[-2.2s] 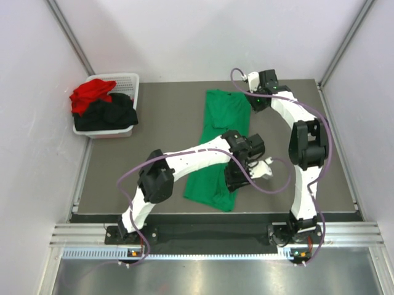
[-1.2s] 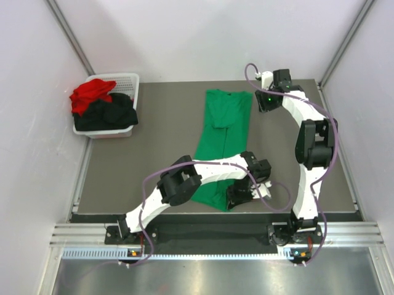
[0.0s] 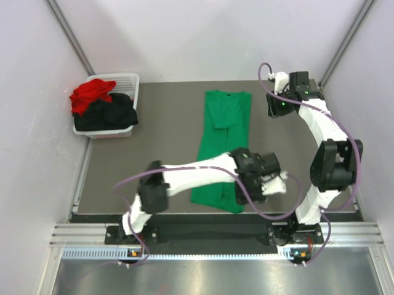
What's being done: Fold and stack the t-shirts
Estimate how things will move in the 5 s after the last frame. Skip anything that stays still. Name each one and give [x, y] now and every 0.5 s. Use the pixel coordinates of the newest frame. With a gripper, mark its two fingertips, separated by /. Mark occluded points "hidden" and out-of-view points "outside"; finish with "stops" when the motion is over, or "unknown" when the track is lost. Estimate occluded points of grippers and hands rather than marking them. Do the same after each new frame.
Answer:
green t-shirt: [223, 151] [223, 151] [223, 151] [223, 151] [223, 151] [223, 151] [224, 143] [225, 134] [225, 131] stops
robot's left gripper: [241, 190]/[242, 204] [190, 164]/[202, 171] [180, 191]/[193, 190] [185, 194]/[196, 192] [189, 197]/[198, 195] [193, 197]/[195, 196] [197, 182]/[197, 182] [197, 155]/[197, 155] [202, 141]/[202, 141] [205, 134]/[205, 134] [193, 133]/[201, 133]
robot's right gripper: [270, 114]/[278, 111] [255, 172]/[263, 174] [243, 204]/[253, 206] [236, 207]/[245, 209] [233, 206]/[240, 207] [236, 209]/[236, 209] [241, 192]/[241, 192] [243, 158]/[243, 158] [246, 149]/[246, 149] [244, 141]/[244, 141] [248, 153]/[256, 155]

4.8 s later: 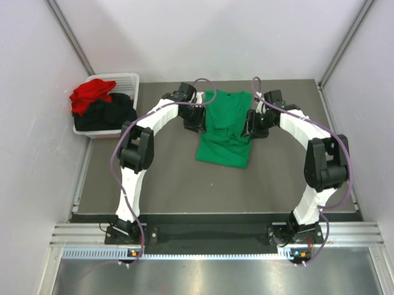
green t-shirt: [226, 130] [226, 130] [226, 130] [226, 130] [226, 129] [228, 127] [229, 123] [229, 122] [230, 119] [229, 112] [228, 110]
robot's left gripper: [199, 132]/[206, 132] [193, 154]/[200, 152] [195, 159]/[201, 157] [196, 159]/[201, 157] [200, 158]/[200, 158] [201, 153]/[201, 153] [207, 149]/[207, 149] [206, 149]/[206, 149] [207, 119]/[207, 119] [208, 107]/[208, 107] [201, 90]/[204, 91]
robot's right gripper: [242, 136]/[251, 138] [244, 168]/[252, 170] [242, 165]/[249, 167] [241, 166]/[247, 168] [242, 166]/[244, 167] [251, 157]/[251, 157] [254, 151]/[254, 151] [260, 152]/[260, 152] [256, 116]/[256, 116] [245, 99]/[247, 99] [244, 92]/[251, 93]

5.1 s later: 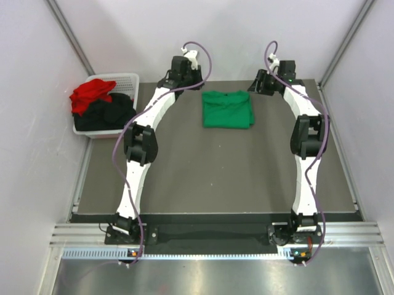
green t-shirt: [228, 110] [228, 110] [228, 110] [228, 110] [227, 110] [237, 108] [261, 103] [285, 98] [298, 95] [303, 95] [305, 95]
robot's left gripper: [200, 84]/[204, 84] [203, 103]/[207, 102] [201, 115]/[206, 113] [201, 118]/[206, 115] [203, 118]/[207, 116] [204, 119]/[208, 117] [197, 119]/[202, 118] [196, 120]/[201, 121] [203, 124]/[209, 125] [206, 125]/[211, 127] [192, 110]/[202, 114]
robot's right gripper: [248, 91]/[256, 92] [249, 98]/[255, 99] [248, 105]/[254, 107] [244, 104]/[253, 108] [238, 109]/[246, 112] [238, 114]/[238, 114] [272, 105]/[272, 105] [301, 94]/[301, 94] [319, 96]/[319, 96] [316, 92]/[328, 93] [318, 64]/[338, 63]

